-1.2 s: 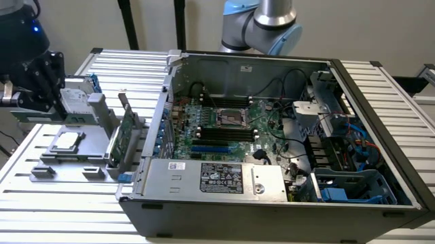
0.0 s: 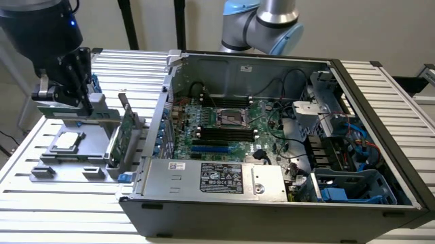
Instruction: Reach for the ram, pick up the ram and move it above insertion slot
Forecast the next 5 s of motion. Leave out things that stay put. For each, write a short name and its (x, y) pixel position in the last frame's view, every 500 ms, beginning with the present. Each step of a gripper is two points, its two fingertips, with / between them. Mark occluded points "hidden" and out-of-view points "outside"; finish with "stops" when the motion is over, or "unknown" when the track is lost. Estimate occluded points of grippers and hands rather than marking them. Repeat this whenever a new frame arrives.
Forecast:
green RAM stick: (80, 114) (89, 111) (99, 108) (109, 106) (120, 104) (130, 103) (142, 102) (154, 101) (166, 100) (178, 99) (190, 98)
black robot gripper: (86, 115)/(88, 112) (96, 112)/(98, 109) (105, 110)/(107, 107) (114, 108)/(116, 105) (124, 106)/(126, 104) (135, 105)/(137, 102) (146, 104)/(147, 101) (158, 103)/(159, 100) (170, 102)/(171, 100) (182, 102)/(184, 99) (195, 101)/(196, 98)

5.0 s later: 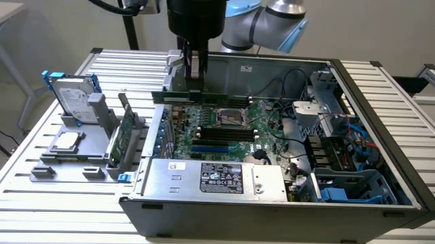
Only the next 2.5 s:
green RAM stick: (190, 98) (198, 96) (205, 92) (212, 89) (219, 88) (222, 90)
black robot gripper: (195, 101)/(196, 98) (204, 98)/(205, 96) (211, 95)/(211, 92) (217, 91)/(218, 89) (224, 91)/(225, 88) (228, 92)/(229, 90)

